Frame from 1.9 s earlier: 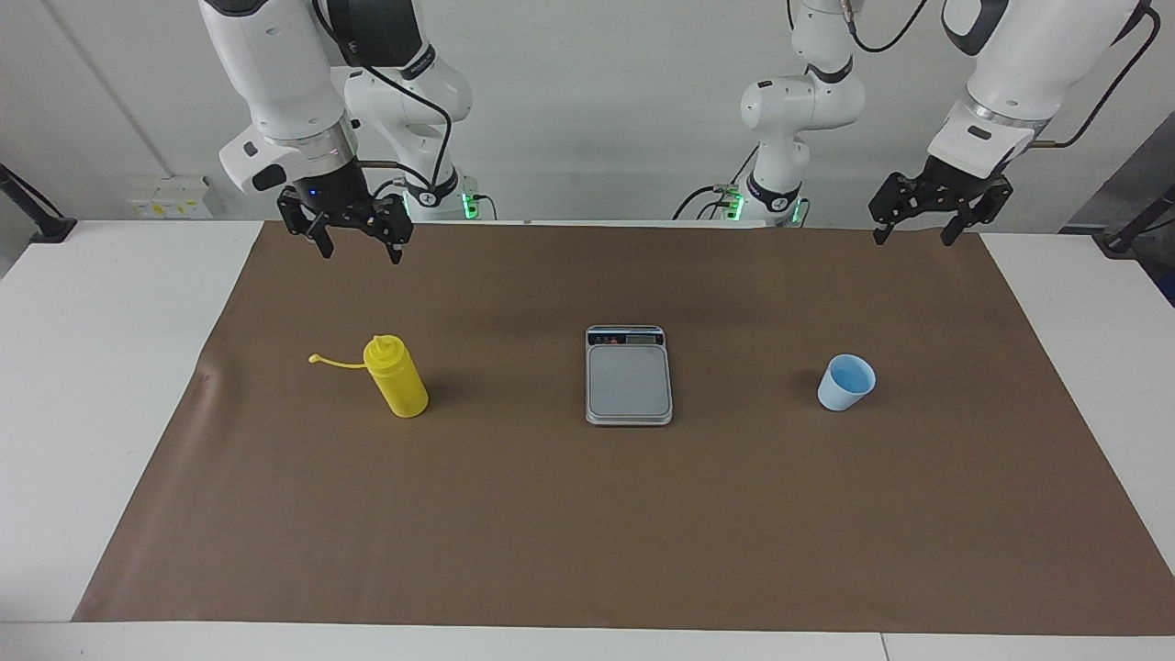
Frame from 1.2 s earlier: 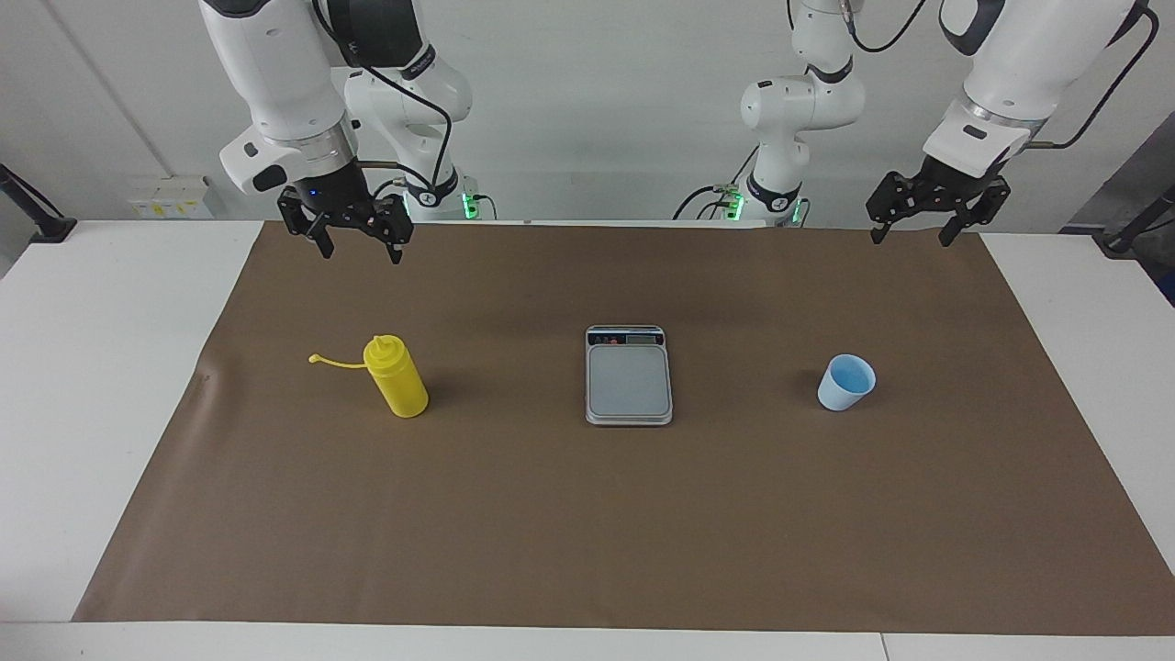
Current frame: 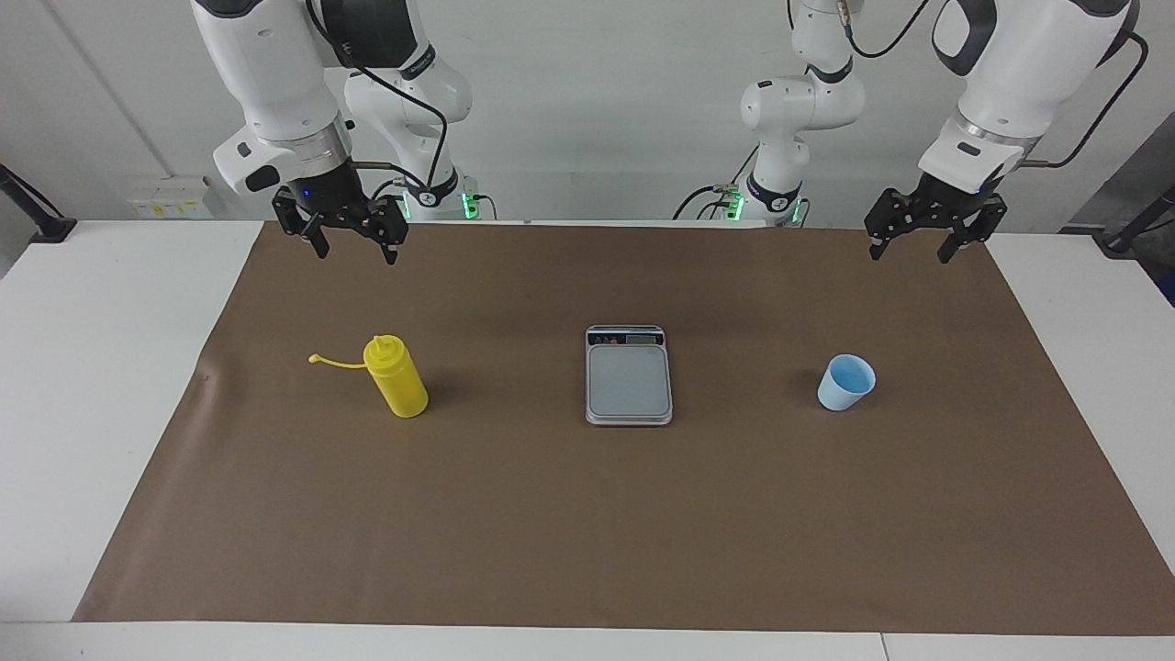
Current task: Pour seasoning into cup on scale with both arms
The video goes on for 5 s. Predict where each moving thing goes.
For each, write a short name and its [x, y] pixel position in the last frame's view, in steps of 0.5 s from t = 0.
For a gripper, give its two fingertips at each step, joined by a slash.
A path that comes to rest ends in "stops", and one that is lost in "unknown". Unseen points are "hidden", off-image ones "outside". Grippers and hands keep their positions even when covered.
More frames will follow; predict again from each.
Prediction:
blue cup: [845, 382] [845, 382] [845, 382] [845, 382] [845, 382] [845, 382] [848, 381] [793, 372] [703, 364] [656, 364] [631, 363]
robot's left gripper: [879, 254]/[943, 256] [875, 319]/[931, 317] [867, 376]/[916, 368] [853, 380]/[898, 371] [851, 382]/[893, 371] [859, 383]/[871, 379] [876, 379]/[878, 378] [811, 373]/[813, 373] [713, 361]/[715, 361] [661, 363]/[663, 362] [646, 359]/[647, 359]

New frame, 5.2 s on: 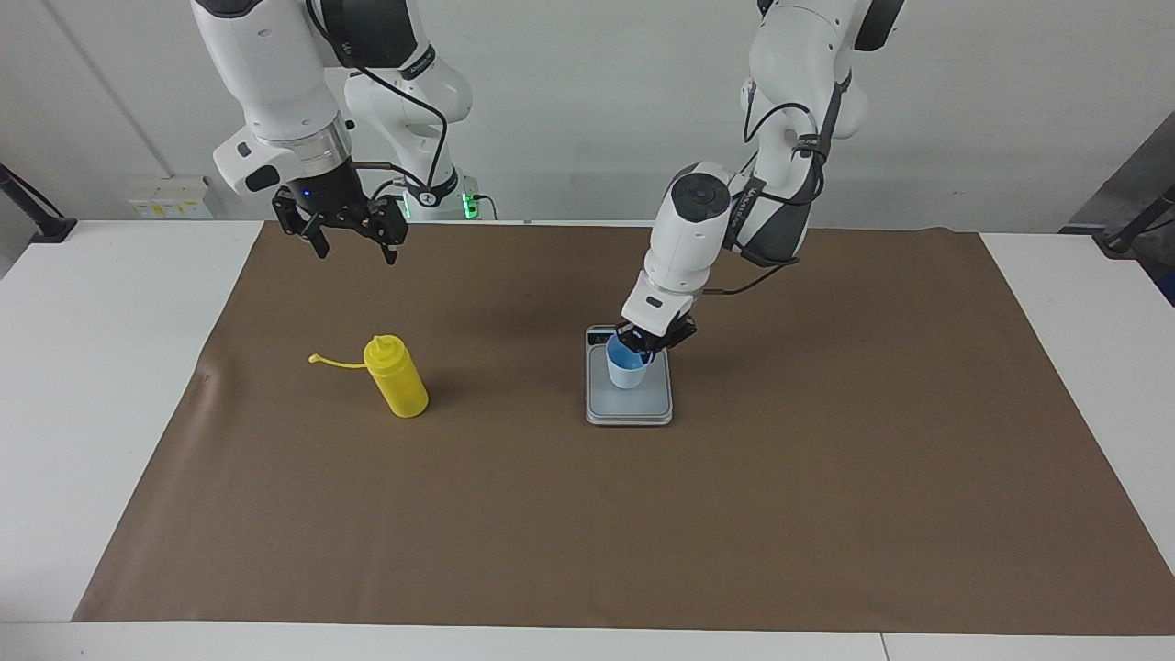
robot's left gripper: [645, 360]/[647, 360] [641, 362]/[651, 361] [668, 367]/[716, 356] [760, 363]/[813, 353] [844, 334]/[902, 334] [884, 284]/[948, 289] [896, 264]/[963, 268] stops
robot's right gripper: [327, 253]/[390, 259] [326, 253]/[390, 259] [326, 253]/[390, 259] [326, 253]/[390, 259] [299, 252]/[357, 265] [281, 263]/[314, 289] [276, 307]/[280, 344] [311, 335]/[302, 379] [350, 350]/[338, 395] [388, 356]/[378, 401] [412, 361]/[404, 402]

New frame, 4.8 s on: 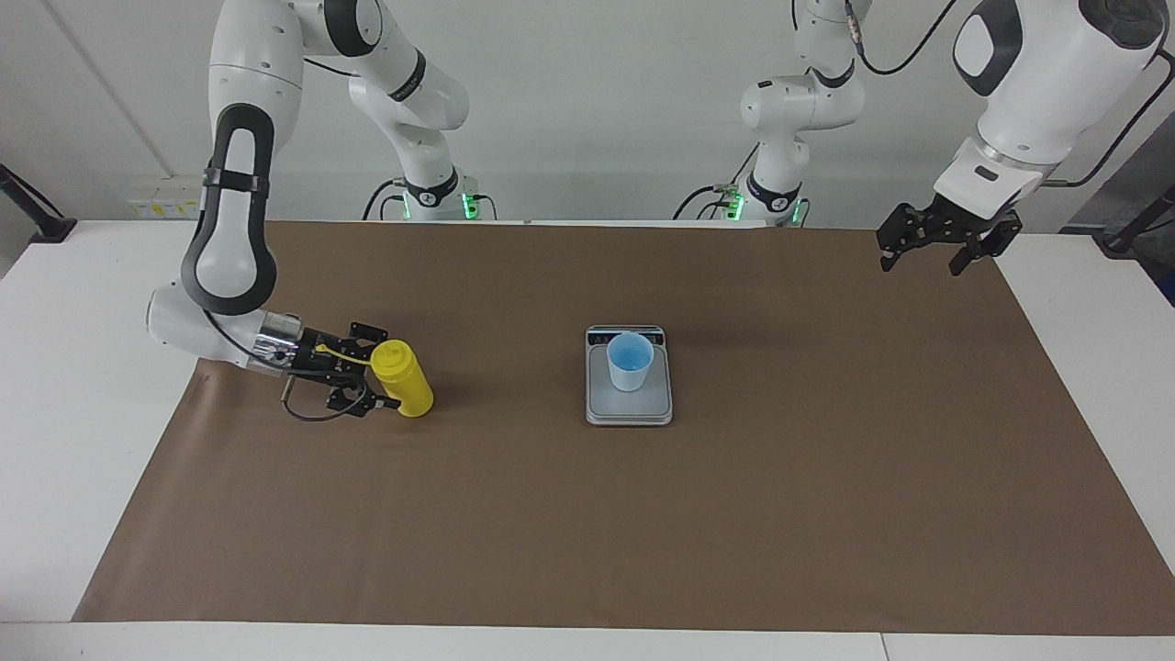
yellow squeeze bottle: [400, 376] [404, 376] [406, 376] [459, 377] [525, 373] [561, 373] [559, 381] stops
robot's right gripper: [409, 361]/[400, 404] [417, 362]/[412, 394] [420, 367]/[414, 393] [474, 371]/[465, 398] [539, 371]/[534, 396] [569, 367]/[572, 388] [560, 377]/[573, 394] [548, 381]/[567, 397] [550, 375]/[571, 390] [553, 383]/[573, 399] [553, 384]/[574, 400]

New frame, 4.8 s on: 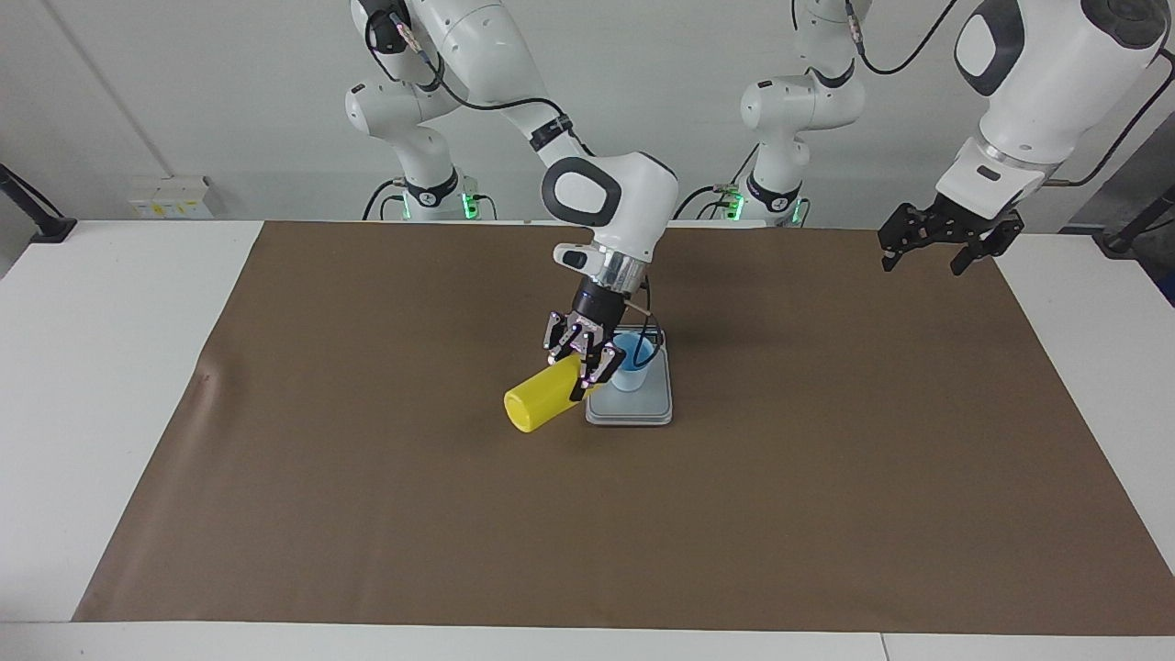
yellow squeeze bottle: [556, 387] [554, 386] [544, 383] [521, 376] [479, 362] [419, 351] [371, 337] [365, 332] [373, 345] [382, 355] [383, 358]
robot's right gripper: [553, 384]/[574, 400] [554, 383]/[572, 400] [544, 385]/[557, 404] [523, 371]/[526, 391] [491, 358]/[482, 380] [438, 344]/[424, 371] [378, 326]/[364, 353] [381, 321]/[369, 347] [392, 340]/[379, 366] [399, 347]/[387, 373] [401, 347]/[390, 371]

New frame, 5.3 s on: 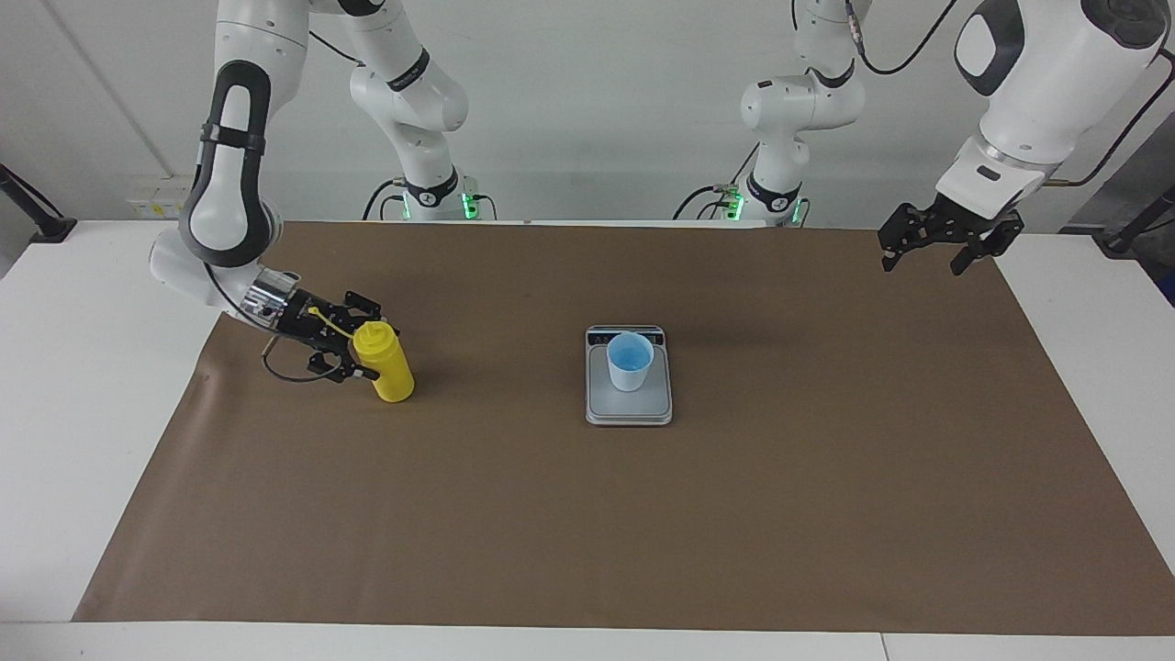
robot's right gripper: [396, 336]/[377, 377] [367, 341]/[341, 382] [341, 326]/[318, 366] [315, 298]/[297, 337] [353, 271]/[350, 309] [363, 272]/[395, 296] [338, 245]/[389, 259] [346, 223]/[408, 235] [334, 229]/[397, 238] stops

